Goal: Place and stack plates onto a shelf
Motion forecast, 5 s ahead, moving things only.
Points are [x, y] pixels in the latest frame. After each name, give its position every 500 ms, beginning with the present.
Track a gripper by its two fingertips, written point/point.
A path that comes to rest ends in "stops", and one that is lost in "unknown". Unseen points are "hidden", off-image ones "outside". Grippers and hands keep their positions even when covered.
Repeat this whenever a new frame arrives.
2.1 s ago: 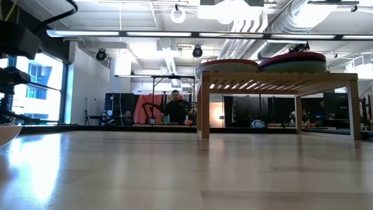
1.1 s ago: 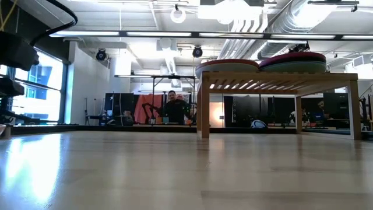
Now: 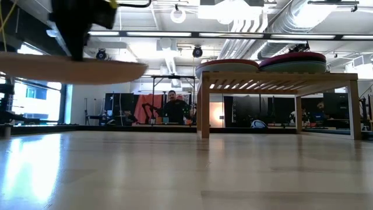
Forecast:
peach plate: [63, 68] [93, 67] [122, 66] [136, 66] [139, 67] [145, 64] [149, 62] [150, 60] [151, 59] [155, 55] [162, 49]
robot's left gripper: [78, 68]/[78, 68] [120, 56]/[120, 56] [122, 58]/[122, 58] [123, 60]/[123, 60] [121, 62]/[121, 62] [131, 58]/[131, 58] [131, 58]/[131, 58] [131, 58]/[131, 58] [132, 57]/[132, 57] [133, 57]/[133, 57] [142, 51]/[142, 51]
robot's right gripper: outside [213, 13]/[219, 18] [200, 32]/[206, 36] [189, 34]/[195, 38] [191, 38]/[197, 41] [189, 40]/[194, 43] [188, 40]/[193, 43] [185, 41]/[190, 44] [185, 42]/[190, 46] [186, 43]/[191, 47] [188, 44]/[192, 47]

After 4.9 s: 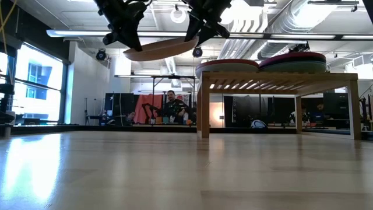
peach plate: [161, 49] [167, 50] [175, 52] [197, 48] [216, 44] [224, 50] [226, 60] stops
robot's left gripper: [140, 52]/[140, 52] [143, 50]/[144, 50] [145, 48]/[148, 45] [146, 41]/[150, 37] stops
robot's right gripper: [186, 43]/[192, 47] [190, 46]/[190, 46] [194, 49]/[195, 49] [215, 42]/[215, 42] [234, 45]/[234, 45] [240, 58]/[240, 58] [240, 65]/[240, 65] [240, 66]/[242, 68] [243, 61]/[246, 64] [238, 60]/[241, 63] [239, 68]/[243, 70]

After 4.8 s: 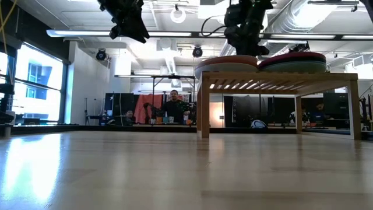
robot's left gripper: [145, 42]/[148, 39] [145, 42]/[148, 39] [145, 41]/[148, 37] [136, 18]/[137, 11] outside outside [80, 5]/outside [80, 38]/[70, 29] [83, 45]/[74, 36] [83, 49]/[75, 40] [83, 49]/[75, 40]
robot's right gripper: [239, 66]/[243, 69] [238, 70]/[242, 72] [238, 63]/[242, 66] [222, 33]/[226, 37] outside outside outside outside outside outside outside

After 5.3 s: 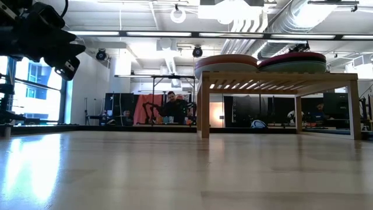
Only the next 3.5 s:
robot's left gripper: [83, 48]/[75, 40] [83, 48]/[75, 40] [83, 51]/[75, 42] [83, 51]/[75, 42] [83, 50]/[75, 43] [83, 50]/[74, 43] [70, 41]/[57, 34] [67, 42]/[54, 33]
robot's right gripper: outside outside [308, 12]/[300, 19] [305, 33]/[298, 39] [304, 43]/[298, 49] [304, 48]/[298, 54] stops

